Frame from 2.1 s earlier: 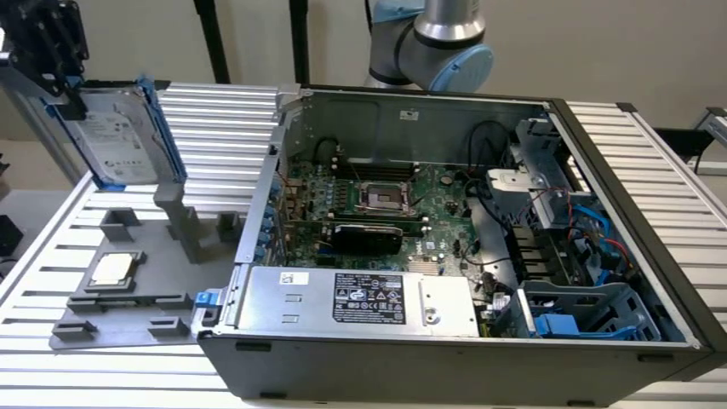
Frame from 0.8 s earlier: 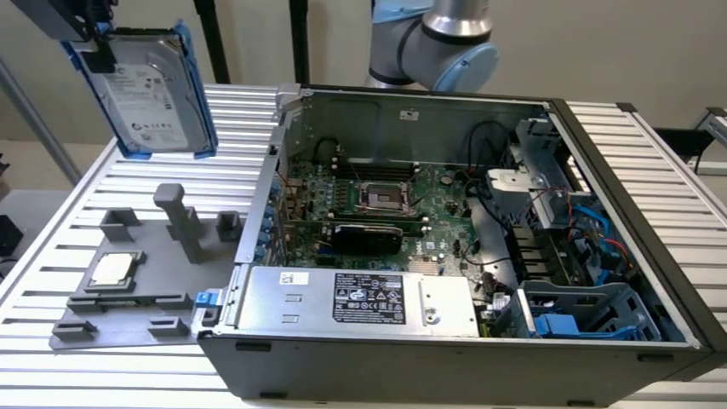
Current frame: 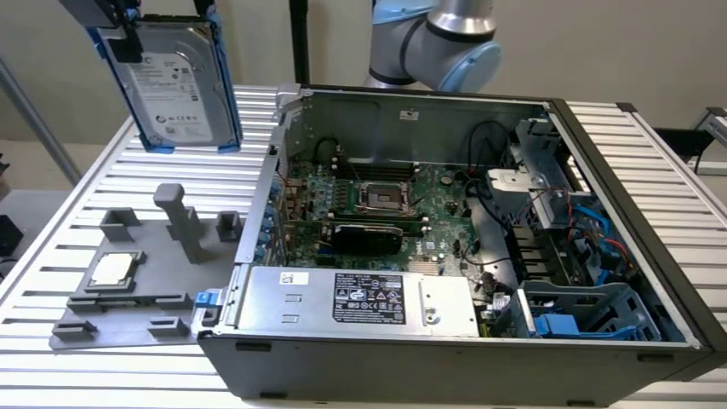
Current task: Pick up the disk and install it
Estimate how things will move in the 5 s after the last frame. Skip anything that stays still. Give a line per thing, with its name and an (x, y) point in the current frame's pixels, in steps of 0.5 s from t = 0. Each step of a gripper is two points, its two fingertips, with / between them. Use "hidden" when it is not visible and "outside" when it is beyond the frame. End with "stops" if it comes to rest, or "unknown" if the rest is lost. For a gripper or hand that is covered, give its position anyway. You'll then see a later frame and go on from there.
hard disk in blue caddy: (171, 84) (190, 84) (209, 85) (229, 87) (251, 90) (276, 94) (299, 99) (322, 103) (348, 109) (371, 115) (398, 122)
black two-finger gripper: (129, 61)/(135, 53) (149, 61)/(154, 53) (170, 62)/(174, 54) (192, 64)/(196, 56) (216, 67)/(219, 59) (241, 70)/(243, 62) (265, 75)/(267, 67) (290, 81)/(291, 72) (316, 87)/(316, 77) (341, 94)/(340, 84) (368, 101)/(367, 91)

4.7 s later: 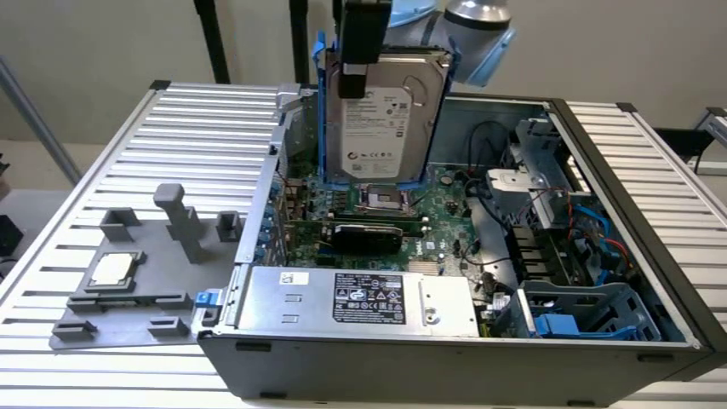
hard disk in blue caddy: (381, 117) (410, 125) (438, 133) (465, 141) (491, 149) (511, 158) (534, 170) (554, 185) (573, 200) (591, 213) (610, 227)
black two-finger gripper: (351, 97)/(350, 86) (379, 104)/(378, 93) (408, 112)/(406, 101) (436, 121)/(432, 109) (461, 130)/(457, 117) (484, 142)/(478, 128) (508, 155)/(502, 141) (532, 171)/(524, 157) (554, 189)/(546, 174) (583, 203)/(574, 188) (611, 218)/(601, 201)

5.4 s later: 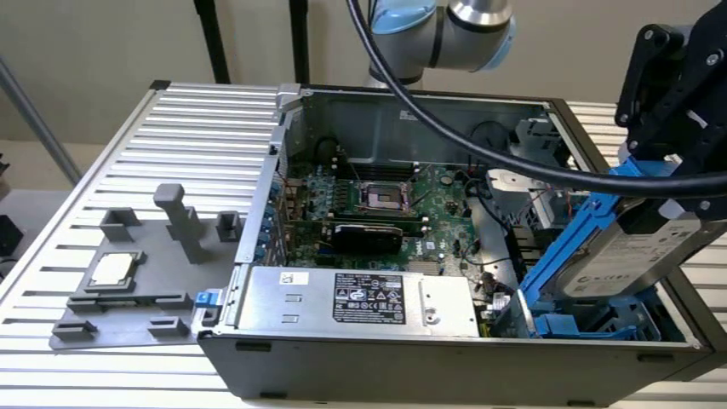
hard disk in blue caddy: (625, 237) (633, 241) (635, 244) (638, 247) (637, 247) (636, 248) (634, 249) (632, 250) (629, 251) stops
black two-finger gripper: (634, 229)/(622, 212) (643, 234)/(632, 217) (645, 237)/(634, 220) (649, 241)/(637, 224) (646, 242)/(635, 225) (644, 242)/(632, 225) (641, 243)/(630, 226) (638, 244)/(627, 227) (636, 244)/(624, 227) (633, 245)/(621, 228) (630, 246)/(618, 229)

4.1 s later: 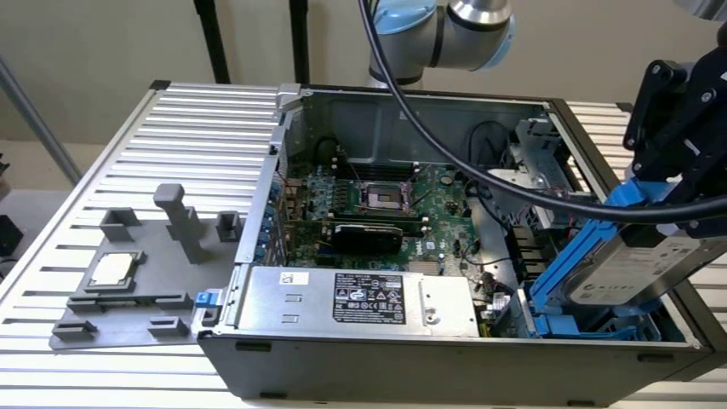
hard disk in blue caddy: (628, 251) (626, 252) (623, 253) (620, 253) (621, 254) (621, 255) (619, 257) (617, 259) (614, 261) (611, 263) (608, 266)
black two-finger gripper: (635, 244)/(624, 227) (632, 245)/(621, 228) (629, 246)/(618, 229) (626, 247)/(615, 229) (627, 247)/(615, 230) (626, 249)/(615, 231) (625, 250)/(613, 233) (621, 251)/(610, 234) (617, 252)/(606, 235) (613, 253)/(602, 236) (609, 255)/(598, 238)

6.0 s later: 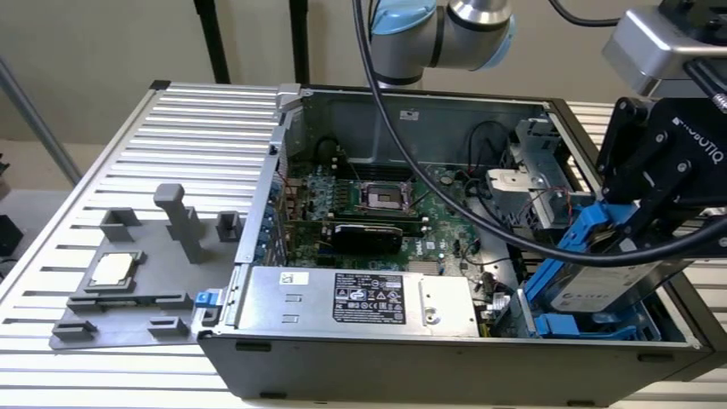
hard disk in blue caddy: (601, 270) (600, 271) (588, 290) (560, 335) stops
black two-finger gripper: (601, 258)/(591, 241) (600, 259)/(590, 242) (601, 262)/(588, 239) (605, 266)/(584, 227) (615, 267)/(596, 227) (621, 267)/(603, 227) (621, 267)/(603, 227) (616, 255)/(605, 236) (611, 247)/(603, 238) (607, 242)/(600, 234) (610, 246)/(601, 232)

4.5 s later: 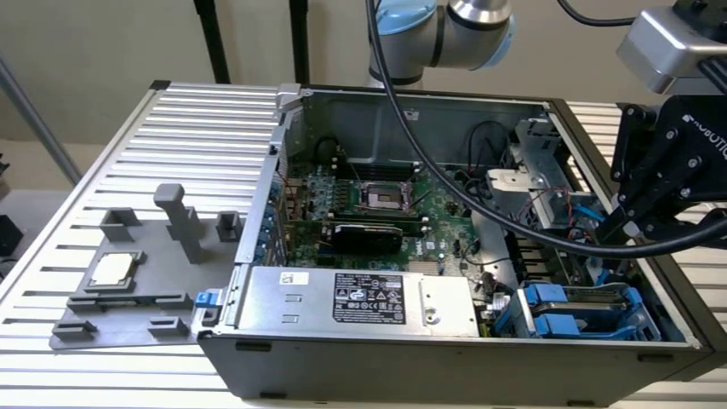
black two-finger gripper: (607, 242)/(600, 234) (610, 246)/(601, 232) (613, 250)/(601, 229) (616, 254)/(602, 227) (619, 258)/(603, 224) (616, 260)/(601, 225) (613, 261)/(599, 226) (609, 262)/(597, 228) stops

